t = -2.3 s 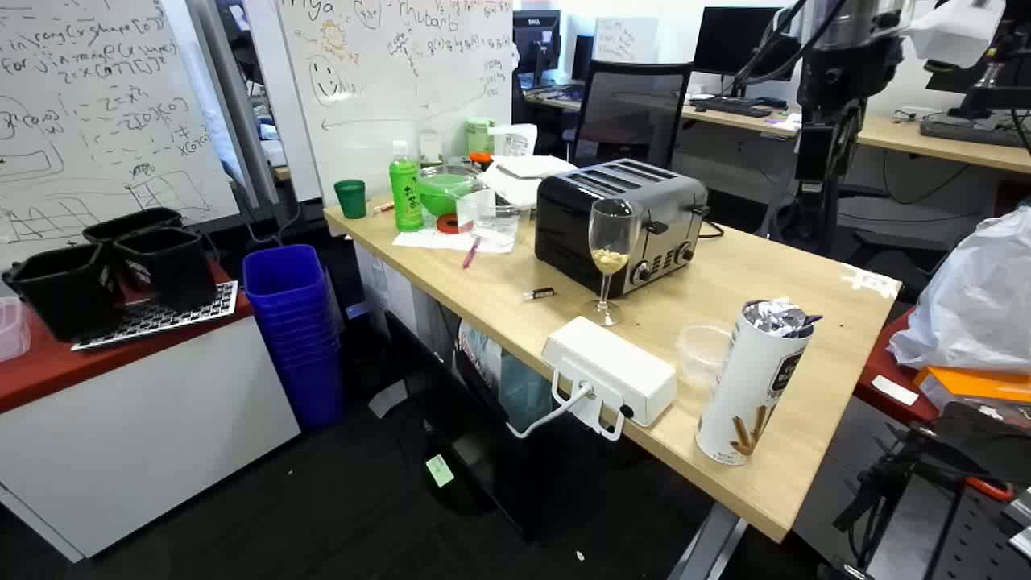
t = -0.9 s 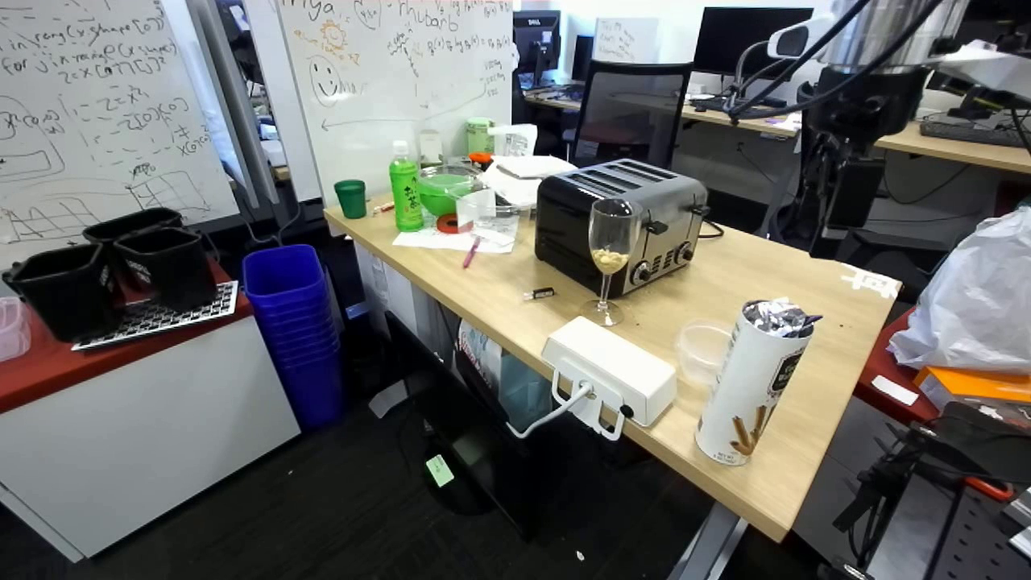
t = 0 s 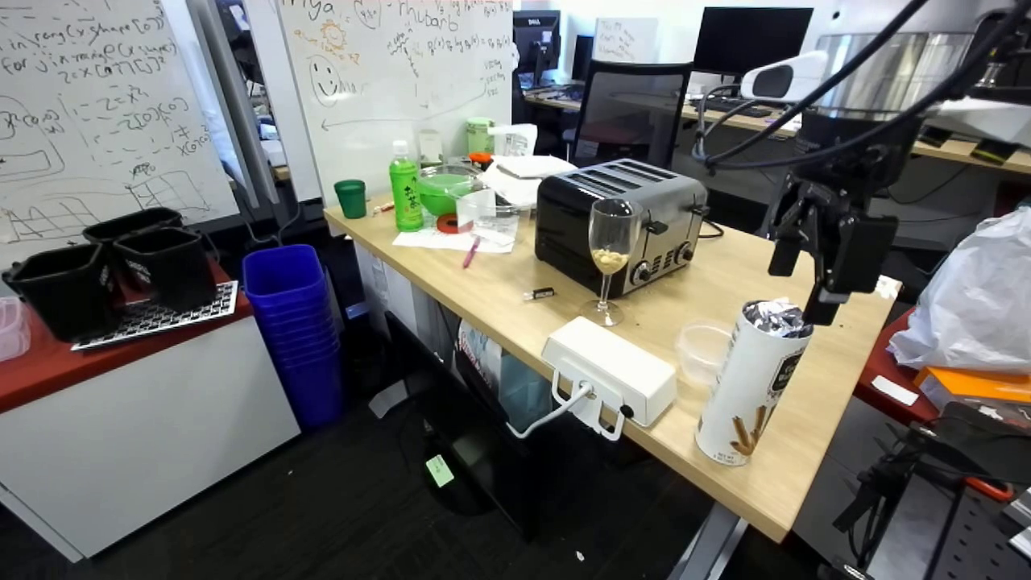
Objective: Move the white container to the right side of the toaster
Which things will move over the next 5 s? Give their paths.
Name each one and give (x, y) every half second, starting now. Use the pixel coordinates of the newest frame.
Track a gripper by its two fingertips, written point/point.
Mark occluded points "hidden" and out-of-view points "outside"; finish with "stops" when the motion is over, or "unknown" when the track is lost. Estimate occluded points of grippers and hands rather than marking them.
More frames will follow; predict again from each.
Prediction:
gripper: (778, 276)/(814, 321) (775, 301)/(820, 352) (763, 310)/(804, 363) (756, 313)/(796, 367) (751, 311)/(793, 367) (751, 284)/(789, 343) (768, 278)/(794, 334) (768, 296)/(794, 351) (755, 306)/(779, 358) (752, 322)/(769, 358) (756, 321)/(773, 357)

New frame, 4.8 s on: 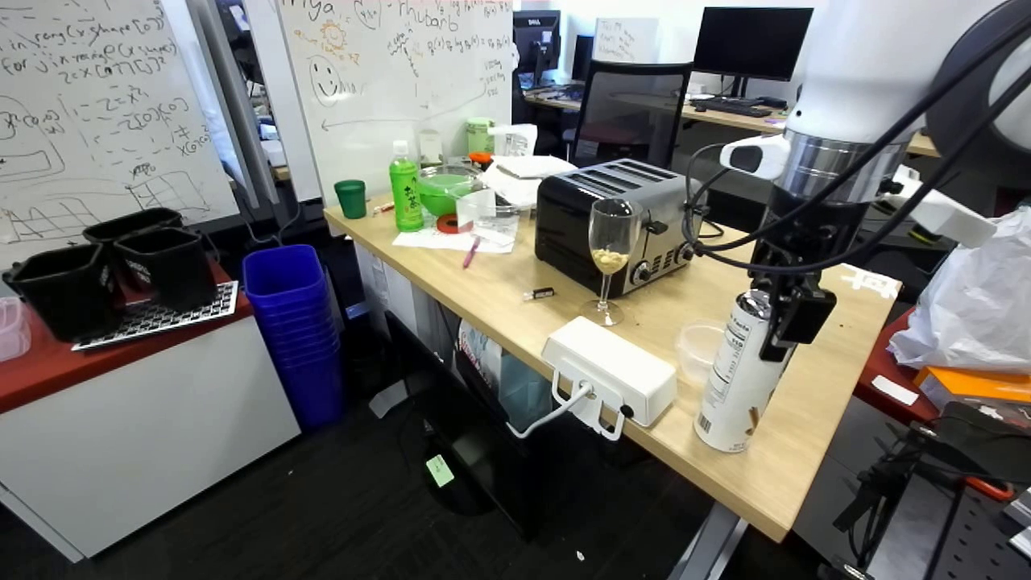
white cylindrical snack container: (743, 372) (763, 360) (801, 300) (815, 231) (809, 203) (800, 201) (795, 197) (790, 194) (770, 205) stops
gripper: (753, 322)/(769, 358) (773, 308)/(790, 343) (814, 246)/(818, 278) (841, 185)/(819, 206) (841, 160)/(808, 173) (832, 160)/(799, 172) (833, 160)/(799, 172) (821, 154)/(787, 164) (797, 174)/(764, 179) stops

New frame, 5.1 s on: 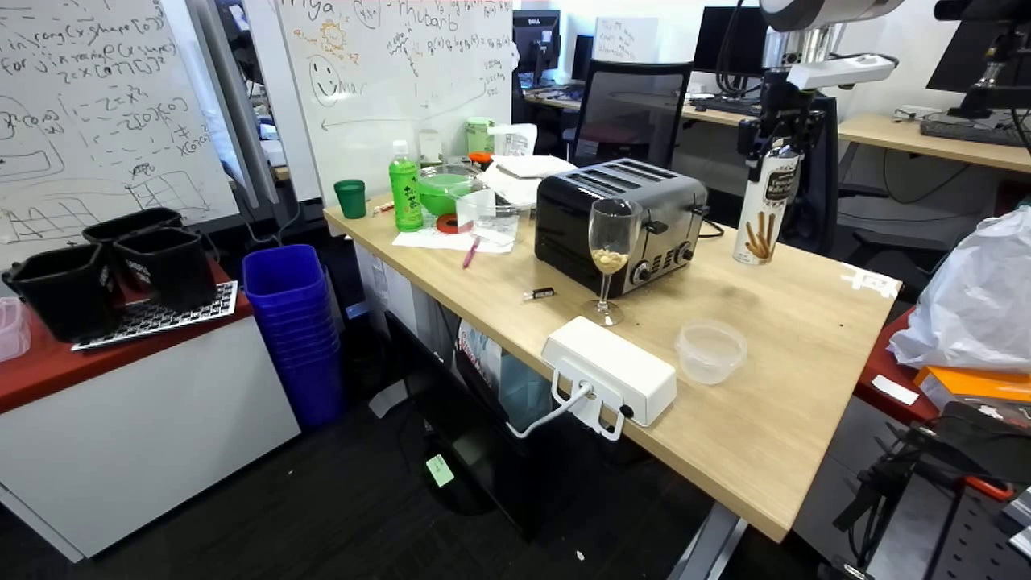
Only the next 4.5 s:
white cylindrical snack container: (767, 205) (759, 199) (744, 198) (734, 201) (725, 204) stops
gripper: (789, 176)/(757, 182) (782, 173)/(750, 178) (766, 173)/(735, 177) (753, 169)/(723, 174) (745, 178)/(714, 181) (749, 189)/(718, 190) (751, 176)/(708, 175) (746, 154)/(702, 155) (726, 104)/(683, 113) (711, 64)/(670, 75)

